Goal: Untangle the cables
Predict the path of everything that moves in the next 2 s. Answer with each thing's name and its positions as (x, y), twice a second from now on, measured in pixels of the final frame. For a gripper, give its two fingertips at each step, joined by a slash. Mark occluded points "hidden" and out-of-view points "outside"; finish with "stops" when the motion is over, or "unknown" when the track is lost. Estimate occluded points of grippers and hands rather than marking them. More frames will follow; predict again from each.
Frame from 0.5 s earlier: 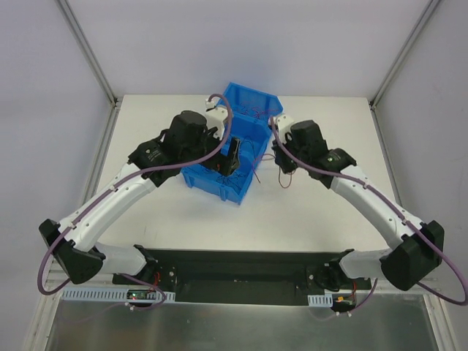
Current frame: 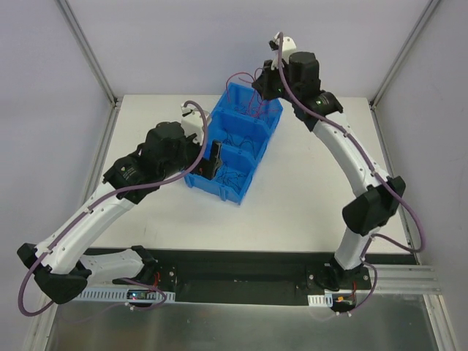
thin red cable: (247, 89) (250, 99) (252, 107) stops
robot's left gripper: (196, 148)/(221, 161) (183, 153)/(210, 166) (181, 153)/(208, 165) (190, 148)/(216, 161) (204, 143)/(230, 155)
robot's right gripper: (255, 84)/(255, 84) (252, 90)/(252, 90) (255, 105)/(255, 105) (249, 98)/(264, 102) (276, 128)/(299, 130)

